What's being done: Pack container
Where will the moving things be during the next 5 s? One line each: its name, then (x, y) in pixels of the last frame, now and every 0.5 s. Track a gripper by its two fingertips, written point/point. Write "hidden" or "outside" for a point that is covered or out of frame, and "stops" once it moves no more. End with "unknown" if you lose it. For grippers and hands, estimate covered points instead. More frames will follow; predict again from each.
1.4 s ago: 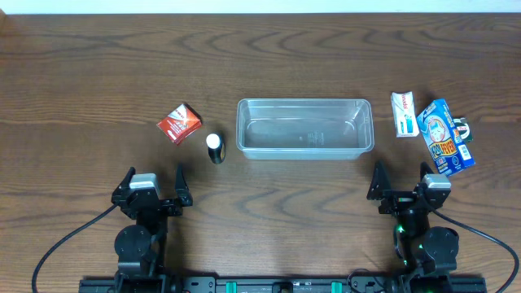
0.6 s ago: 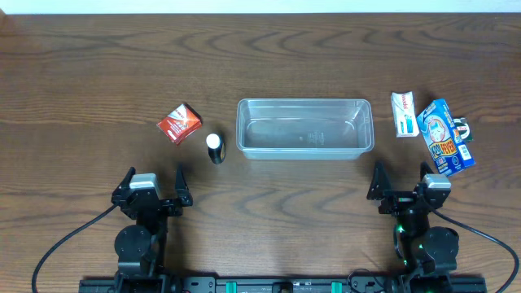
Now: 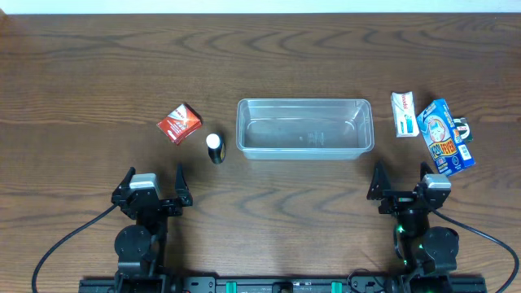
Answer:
robot's right gripper: (379, 163)/(420, 163) (379, 163)/(420, 163) (370, 167)/(411, 163) (405, 117)/(456, 117) (438, 104)/(488, 104) (447, 116)/(487, 114) (434, 129)/(461, 129) (436, 131)/(460, 132) (436, 137)/(457, 137) (440, 135)/(455, 136) (441, 133)/(454, 134)

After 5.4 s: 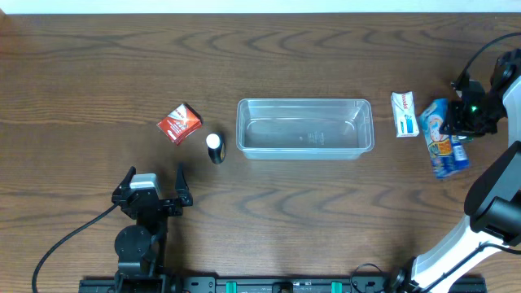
blue Kool Fever box: (444, 138) (442, 138) (440, 137) (430, 132) (393, 114) (355, 96) (332, 91) (330, 102) (328, 109) stops
robot's right gripper: (441, 131)/(451, 132) (441, 132)/(452, 133) (443, 134)/(447, 135) (444, 132)/(444, 132) (454, 60)/(454, 60) (340, 65)/(340, 65) (334, 87)/(334, 87) (329, 96)/(329, 96) (326, 107)/(326, 107) stops

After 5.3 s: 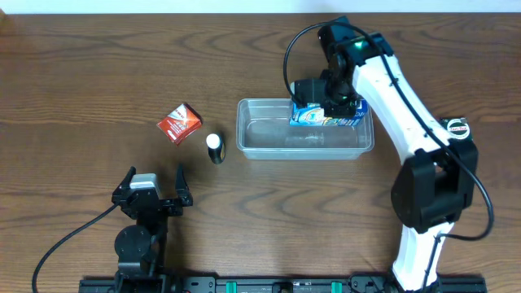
blue Kool Fever box: (328, 112) (330, 118) (329, 109) (329, 108) (329, 106) (331, 109) (330, 114) (328, 120) stops
clear plastic container: (304, 129) (307, 129) (309, 120) stops
robot's right gripper: (328, 110)/(328, 110) (330, 114)/(330, 114) (330, 131)/(332, 96) (326, 130)/(334, 94) (318, 121)/(335, 93) (319, 121)/(335, 101) (322, 120)/(330, 111) (325, 125)/(333, 115) (319, 127)/(332, 115) (330, 107)/(361, 92) (397, 102)/(397, 102)

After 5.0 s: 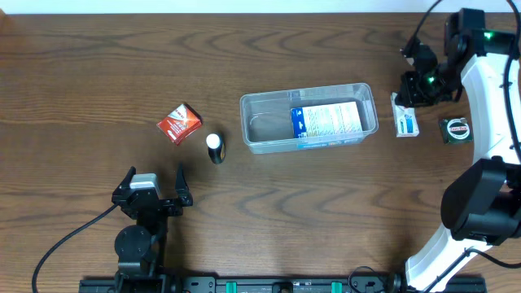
robot's right gripper: (396, 101)/(397, 101) (377, 121)/(377, 121) (372, 135)/(372, 135) (380, 112)/(380, 112) (357, 113)/(357, 113) (348, 128)/(348, 128) (352, 124)/(352, 124) (356, 121)/(356, 121) (355, 123)/(355, 123) (356, 129)/(356, 129) (354, 133)/(354, 133)

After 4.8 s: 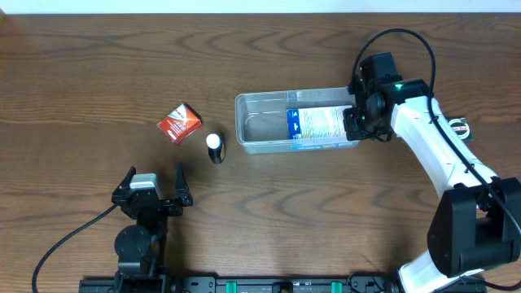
white Panadol box: hidden hidden (405, 114) (405, 114) (405, 114) (404, 114) (404, 114) (404, 114) (415, 91) (366, 79) (346, 110)
robot's right gripper: (355, 131)/(355, 131) (353, 128)/(353, 128) (420, 71)/(426, 72) (414, 88)/(447, 92) (393, 114)/(420, 116) (393, 121)/(416, 123) (392, 125)/(412, 126) (396, 124)/(409, 125) (403, 110)/(418, 110) (368, 94)/(381, 86) (335, 129)/(342, 113)

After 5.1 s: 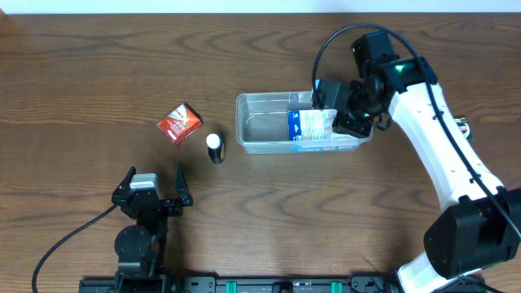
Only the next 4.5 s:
white Panadol box: (342, 116) (335, 125) (335, 126) (335, 126) (335, 126) (335, 126) (335, 127) (334, 130) stops
robot's right gripper: (335, 131)/(341, 114) (333, 124)/(335, 108) (330, 105)/(330, 105) (332, 114)/(332, 114) (336, 112)/(336, 112) (335, 107)/(335, 107) (336, 114)/(336, 114) (335, 118)/(335, 118) (331, 123)/(331, 123) (331, 119)/(331, 119)

